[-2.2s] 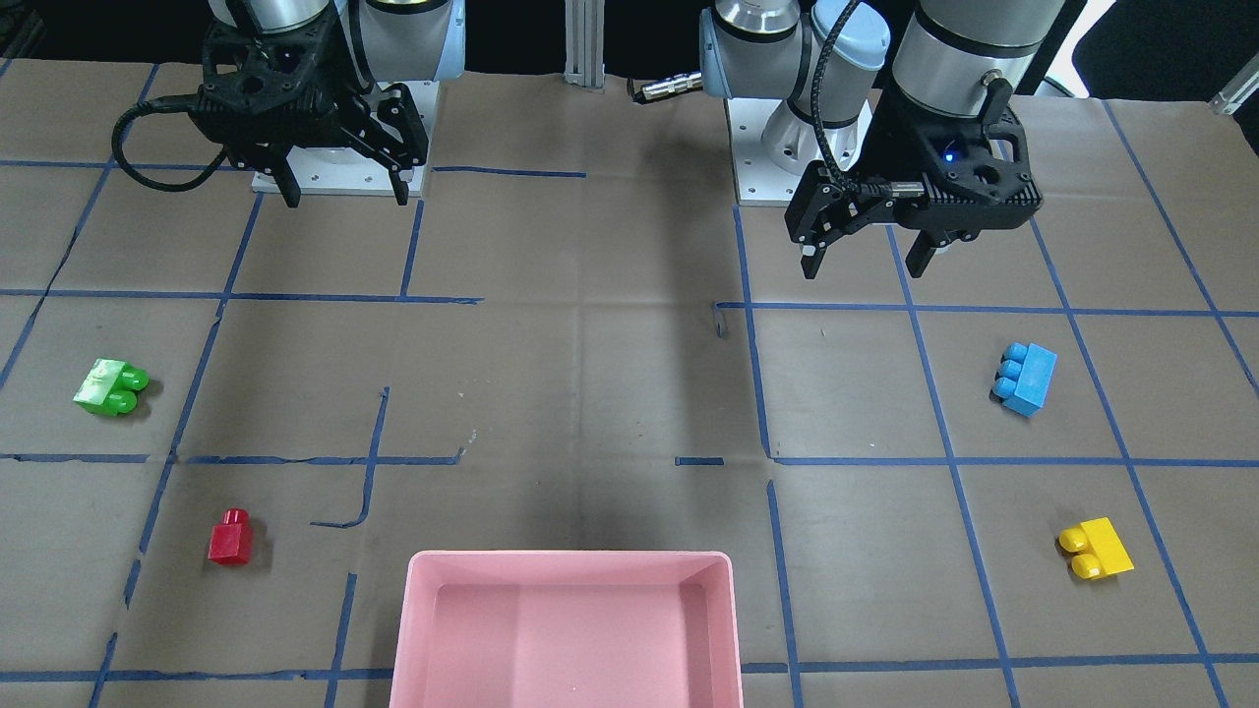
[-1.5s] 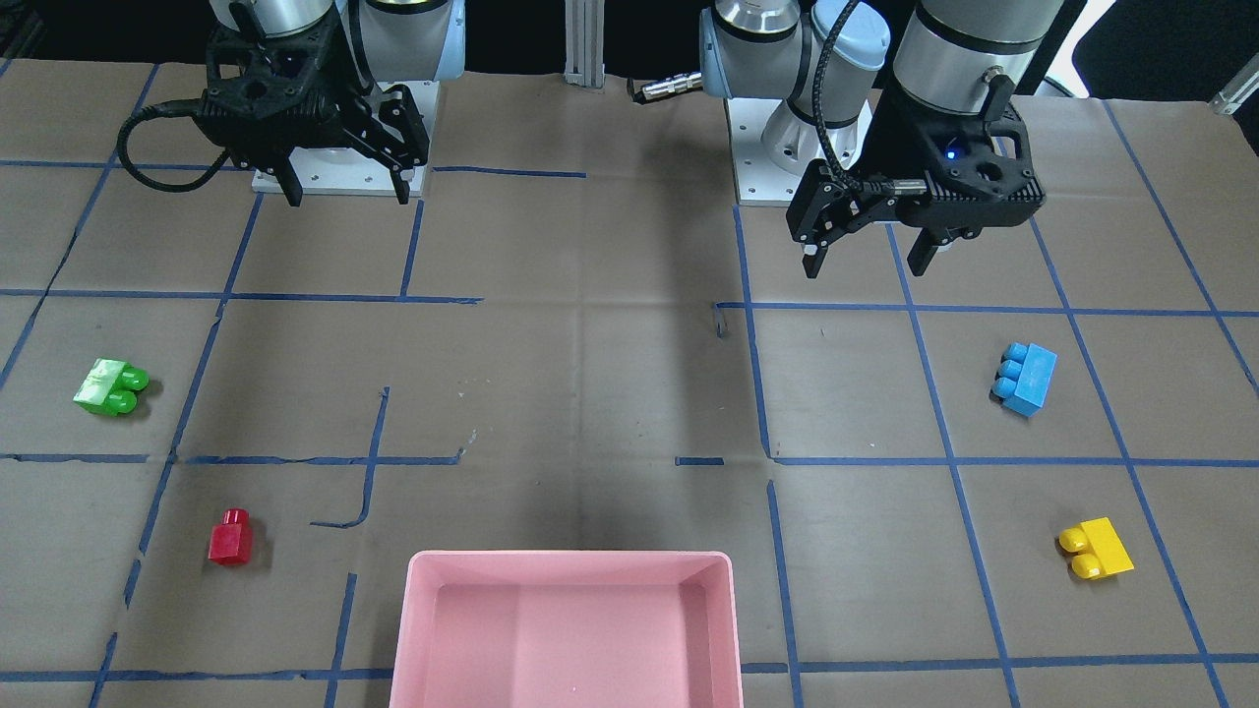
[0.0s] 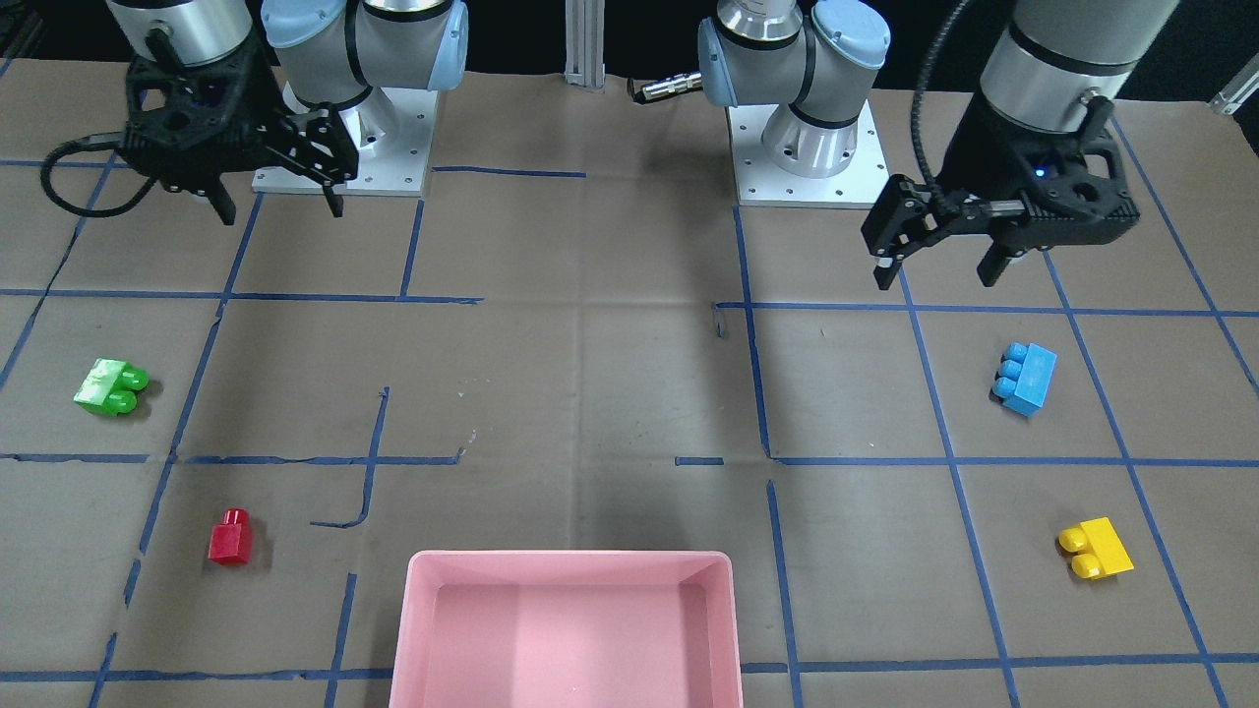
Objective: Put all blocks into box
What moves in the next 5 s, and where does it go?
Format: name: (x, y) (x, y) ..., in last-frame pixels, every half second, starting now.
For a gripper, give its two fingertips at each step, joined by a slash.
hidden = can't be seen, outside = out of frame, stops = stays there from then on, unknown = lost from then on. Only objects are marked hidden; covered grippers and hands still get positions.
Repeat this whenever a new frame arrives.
green block: (112, 387) (112, 387) (112, 387) (112, 387) (112, 387) (112, 387) (112, 387) (110, 389) (107, 389) (104, 389) (46, 375)
robot's left gripper: (981, 284)/(887, 286) (1160, 294)/(1063, 282) (1200, 289)/(1112, 254) (1141, 315)/(1068, 279) (1096, 367)/(1028, 339) (1073, 397)/(1010, 370) (1048, 400)/(988, 373) (1047, 413)/(987, 386) (1045, 412)/(991, 388) stops
robot's right gripper: (333, 213)/(235, 220) (149, 222)/(48, 230) (82, 291)/outside (112, 364)/(34, 368) (118, 376)/(46, 375) (116, 381)/(45, 374) (134, 383)/(65, 375) (143, 392)/(75, 385) (146, 394)/(82, 387) (141, 386)/(90, 380) (104, 372)/(55, 365)

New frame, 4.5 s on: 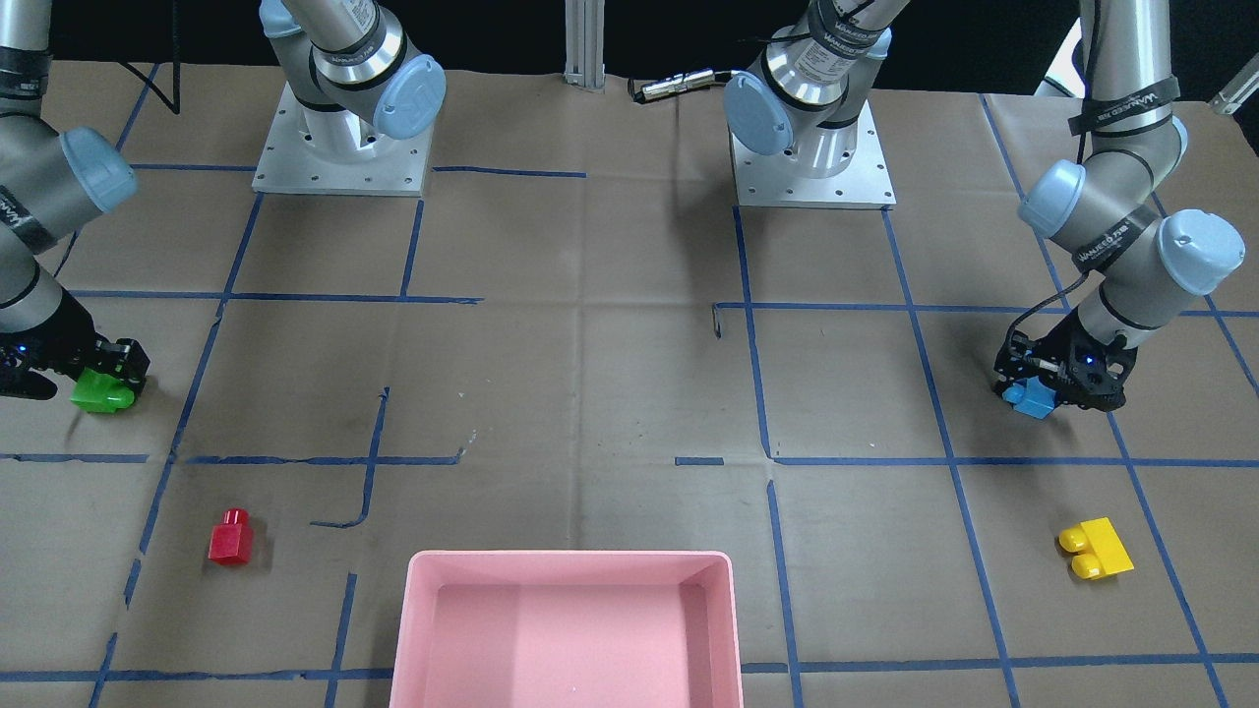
green block: (104, 389) (42, 374) (25, 381) (105, 433) (205, 493) (355, 567) (505, 642) stops
blue block: (1031, 389) (1035, 389) (1053, 390) (1095, 392) (1106, 414) (1044, 483) (982, 552) (853, 597) (721, 641) (642, 659) (606, 665)
robot's left gripper: (1039, 409)/(996, 390) (1038, 408)/(998, 390) (1051, 403)/(1010, 385) (1115, 411)/(1066, 391) (1162, 460)/(1106, 438) (1109, 535)/(1048, 522) (1006, 588)/(948, 587) (927, 665)/(867, 671) outside outside outside
robot's right gripper: (140, 386)/(90, 380) (98, 370)/(48, 364) (24, 373)/outside (164, 445)/(86, 450) (453, 550)/(381, 561) (545, 595)/(479, 603) (551, 622)/(451, 632) (454, 595)/(346, 607) (288, 491)/(178, 499) (247, 493)/(152, 504) (248, 528)/(162, 537)

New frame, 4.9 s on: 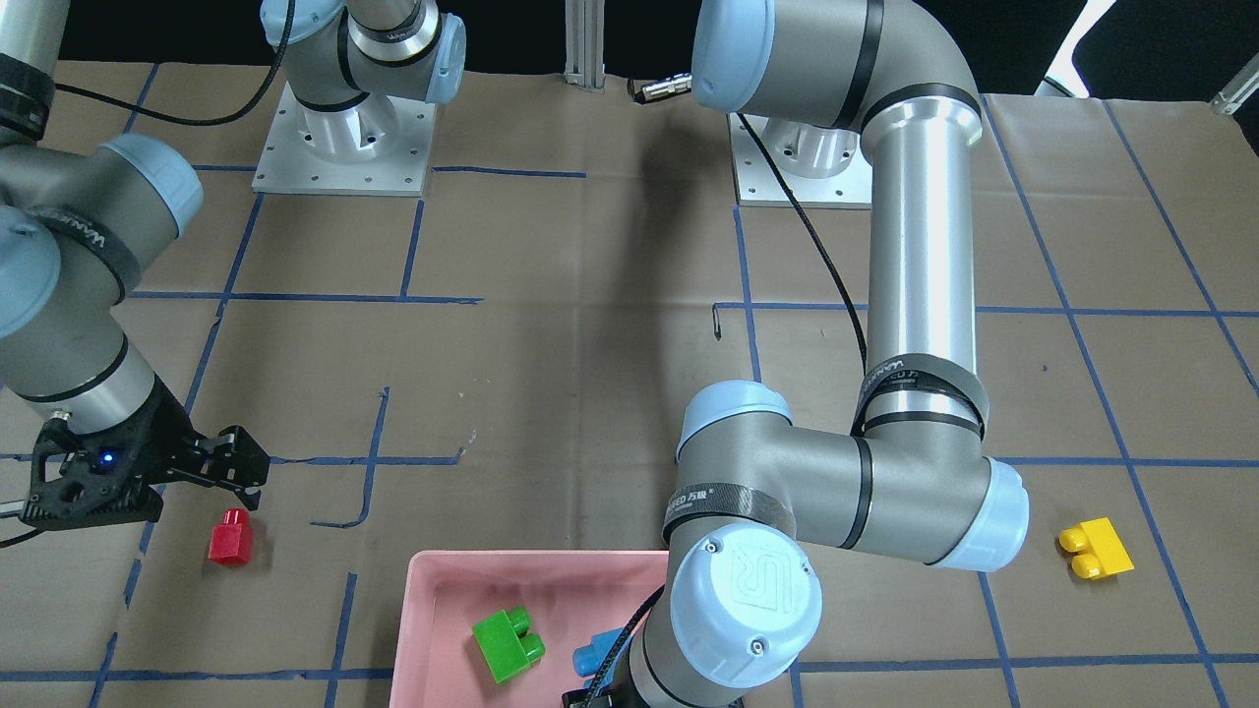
blue block: (610, 659) (595, 682) (584, 698) stops
red block: (230, 537) (230, 537) (230, 537) (230, 537) (216, 541) (230, 540) (262, 535) (341, 556) (450, 593) (540, 619) (582, 617)
yellow block: (1096, 549) (1096, 549) (1096, 549) (1096, 549) (1096, 549) (1096, 549) (1096, 549) (1097, 548) (1098, 547) (1109, 549) (1145, 559)
robot's left gripper: outside outside outside (1244, 655)/(1155, 655) (1250, 590)/(1174, 597) (1198, 569)/(1131, 577) (1151, 557)/(1086, 565) (1132, 555)/(1070, 563) (1120, 555)/(1068, 561) (1116, 556)/(1076, 560) (1179, 549)/(1131, 552)
robot's right gripper: (251, 517)/(163, 526) (257, 545)/(176, 556) (272, 537)/(195, 549) (264, 530)/(193, 539) (243, 537)/(211, 541) (199, 532)/(164, 536) (222, 520)/(183, 526) (408, 541)/(373, 543) (529, 600)/(495, 602) (552, 611)/(511, 613) (551, 586)/(461, 587)

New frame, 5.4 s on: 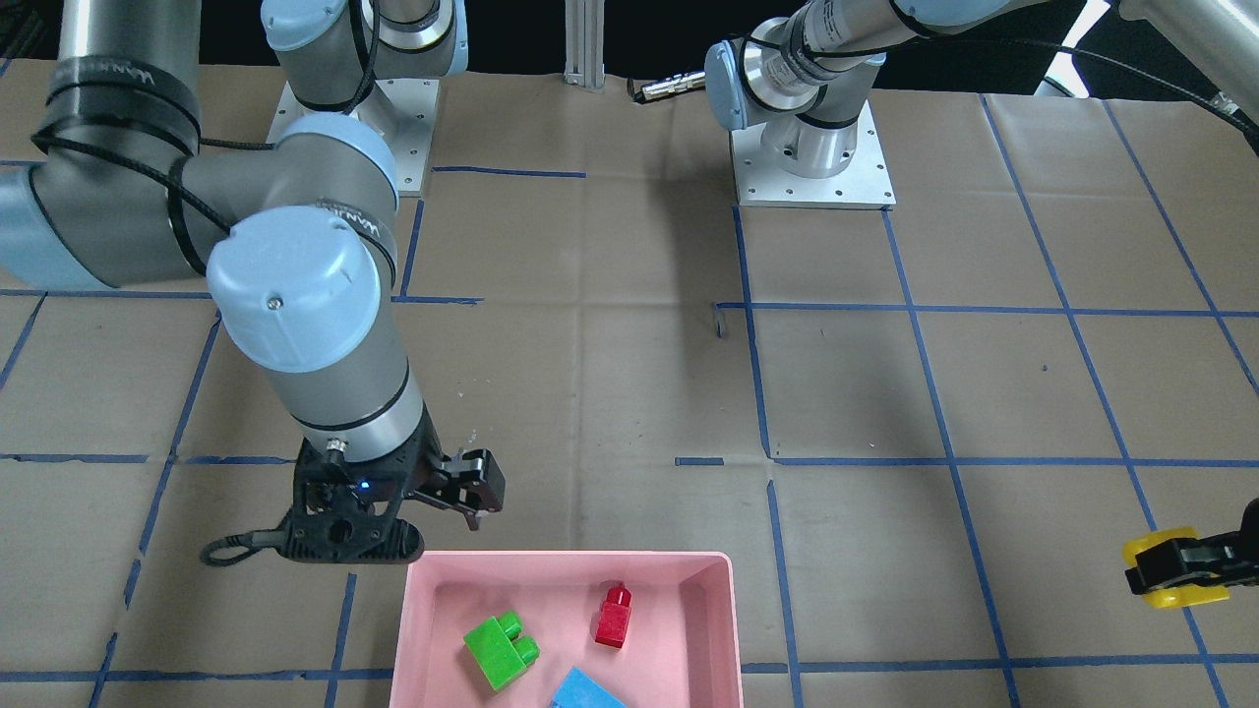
yellow block: (1173, 566) (959, 627) (724, 668) (648, 678) (659, 671) stops
robot's left gripper: (1182, 584)/(1127, 586) (964, 654)/(911, 672) (717, 693)/outside (653, 701)/outside (702, 695)/outside (833, 611)/(729, 626) (902, 417)/(802, 411) (882, 321)/(789, 311) (896, 316)/(801, 305) (909, 319)/(812, 309) (908, 320)/(811, 310)
robot's right gripper: (476, 519)/(380, 518) (424, 393)/(321, 390) (416, 288)/(313, 285) (415, 254)/(318, 250) (414, 250)/(317, 246) (427, 241)/(330, 238) (441, 238)/(346, 238) (441, 240)/(348, 240) stops

